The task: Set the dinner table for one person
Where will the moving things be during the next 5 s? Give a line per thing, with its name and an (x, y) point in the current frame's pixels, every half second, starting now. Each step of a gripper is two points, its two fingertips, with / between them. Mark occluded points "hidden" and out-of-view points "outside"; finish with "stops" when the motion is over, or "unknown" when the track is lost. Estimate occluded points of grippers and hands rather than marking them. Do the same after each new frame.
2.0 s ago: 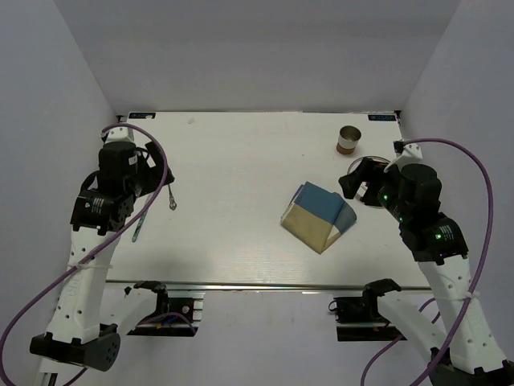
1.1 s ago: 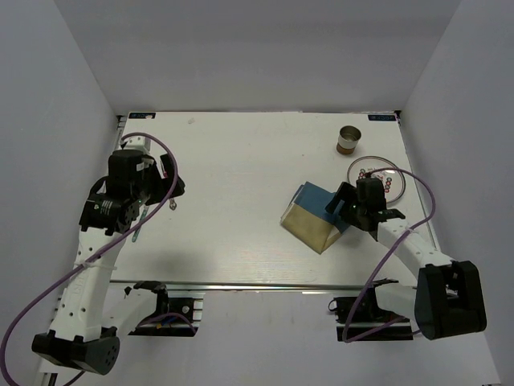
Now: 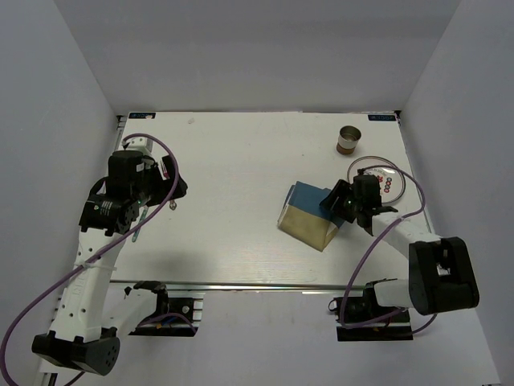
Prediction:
blue and tan cloth placemat: (312, 215) (303, 203) (285, 151) (274, 186) (274, 186) (261, 178) (252, 179) (252, 179) (250, 182) (254, 187) (271, 182)
robot's left gripper: (158, 191)/(186, 184) (160, 192)/(187, 185) (161, 178)/(188, 170) (159, 195)/(185, 185) (202, 187)/(223, 176) (229, 202)/(248, 191) (198, 199)/(220, 186) (163, 209)/(186, 191) (165, 214)/(188, 197) (178, 211)/(201, 196) (203, 207)/(224, 194)
robot's right gripper: (321, 203)/(335, 211) (316, 197)/(316, 197) (277, 143)/(280, 143) (256, 217)/(271, 213) (286, 197)/(307, 206) (267, 166)/(288, 169) (258, 174)/(280, 172) (225, 200)/(243, 192) (232, 211)/(233, 211) (241, 204)/(241, 204) (303, 200)/(303, 200)

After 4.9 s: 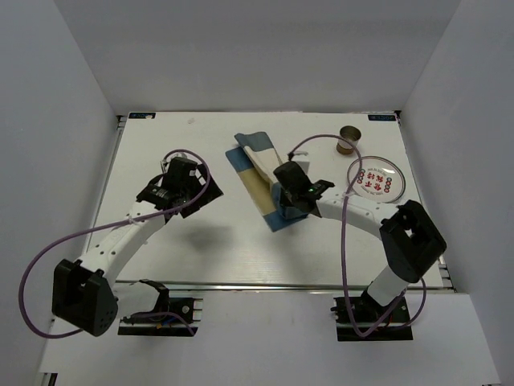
blue and tan cloth placemat: (269, 182) (275, 183) (241, 193) (241, 198) (261, 195) (265, 197) (262, 200) (258, 200) (260, 201) (273, 204) (282, 204)
robot's left gripper: (199, 207)/(221, 193) (207, 206)/(228, 193) (205, 195)/(225, 181) (218, 215)/(236, 199) (227, 212)/(242, 195) (226, 216)/(241, 198) (222, 225)/(237, 206) (221, 226)/(236, 207) (215, 226)/(231, 208) (210, 226)/(226, 207) (222, 204)/(240, 187)
robot's right gripper: (285, 196)/(285, 196) (298, 195)/(298, 195) (238, 188)/(238, 188) (271, 216)/(271, 216) (310, 219)/(312, 220) (275, 194)/(296, 195) (259, 212)/(275, 210) (266, 212)/(266, 212) (285, 197)/(285, 197) (333, 202)/(339, 204) (312, 197)/(337, 201)

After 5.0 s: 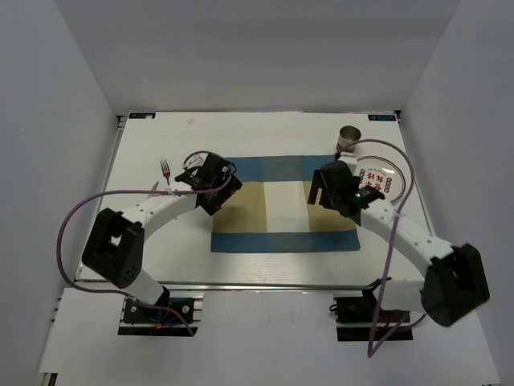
blue and tan cloth placemat: (282, 204) (282, 202) (266, 183) (260, 177) stops
robot's left gripper: (220, 206)/(238, 189) (227, 208)/(246, 194) (211, 188)/(229, 175) (206, 176)/(226, 166) (206, 174)/(226, 162) (196, 148)/(218, 134) (184, 165)/(208, 152) (170, 200)/(196, 189) (172, 201)/(197, 191) (181, 203)/(206, 197) (183, 203)/(208, 198)
robot's right gripper: (314, 197)/(339, 201) (302, 214)/(325, 216) (284, 189)/(306, 194) (280, 187)/(301, 194) (279, 187)/(301, 194) (279, 187)/(301, 192) (279, 187)/(301, 191) (315, 170)/(337, 181) (359, 195)/(371, 216) (375, 196)/(379, 218) (376, 193)/(376, 205)

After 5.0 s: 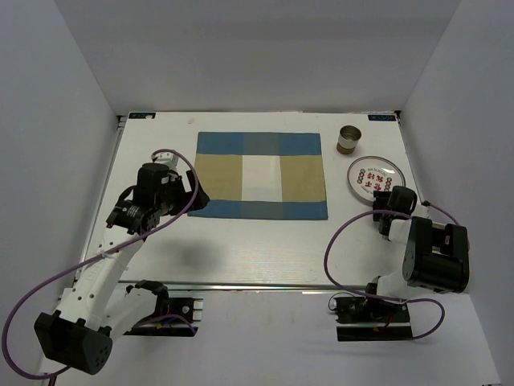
white plate with red pattern: (376, 180) (372, 179) (342, 166) (279, 156) (263, 166) stops
metal cup with brown base: (349, 139) (349, 139) (349, 139) (349, 139) (349, 139) hidden hidden (348, 139) (337, 135) (313, 129) (306, 139)
robot's left gripper: (183, 203)/(208, 198) (183, 203)/(208, 198) (183, 203)/(208, 198) (165, 202)/(191, 192) (166, 202)/(192, 193) stops
robot's right gripper: (376, 192)/(376, 205) (375, 200)/(375, 200) (367, 188)/(367, 188) (298, 169)/(298, 169) (284, 173)/(284, 173) (281, 158)/(293, 170) (320, 114)/(340, 121) (332, 131)/(348, 135) (341, 136)/(341, 136) (298, 121)/(299, 121) (294, 139)/(301, 138)

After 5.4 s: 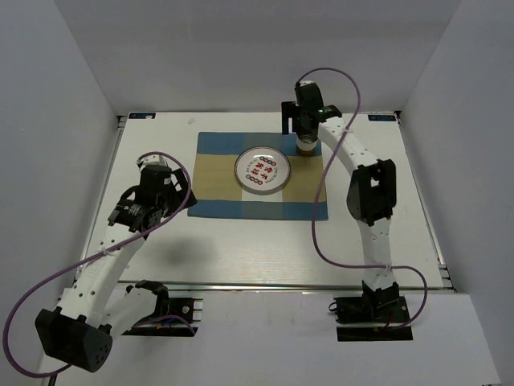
knife with teal handle: hidden (145, 211) (145, 211) (145, 211) (145, 211) (143, 210) (150, 202) (223, 190) (283, 185) (309, 191) (312, 186)
robot's left gripper: (166, 206)/(192, 196) (160, 194)/(182, 182) (129, 209)/(153, 196) (130, 218)/(154, 209) (130, 221)/(151, 212) (139, 219)/(146, 216) (141, 211)/(142, 211) (200, 181)/(201, 180) (288, 181)/(289, 180) (308, 197)/(309, 196) (314, 193)/(315, 193)
robot's right gripper: (287, 130)/(309, 128) (281, 150)/(303, 145) (274, 184)/(292, 178) (271, 189)/(286, 182) (271, 191)/(286, 184) (271, 191)/(286, 184) (273, 190)/(288, 184) (285, 180)/(305, 180) (324, 159)/(349, 164) (336, 168)/(363, 173) (336, 169)/(363, 174)

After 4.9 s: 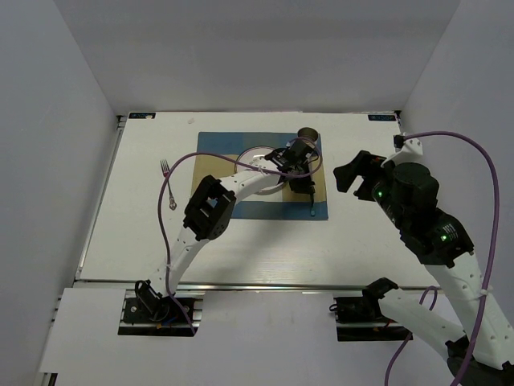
ornate metal fork: (169, 184) (169, 184) (169, 184) (169, 184) (169, 184) (169, 184) (167, 184) (164, 182) (181, 168) (210, 181) (203, 175)
robot's left gripper: (312, 192)/(313, 192) (315, 193)/(316, 193) (314, 194)/(317, 193) (309, 190)/(330, 183) (232, 159)/(256, 146) (159, 182)/(180, 170) (158, 201)/(175, 190) (167, 190)/(167, 190) (189, 163)/(189, 163) (210, 189)/(210, 189) (201, 181)/(201, 181)
robot's right gripper: (336, 169)/(363, 174) (337, 169)/(364, 174) (337, 170)/(365, 174) (338, 170)/(365, 174) (338, 172)/(365, 174) (312, 182)/(336, 179) (304, 182)/(327, 178) (301, 182)/(323, 178) (303, 184)/(325, 180) stops

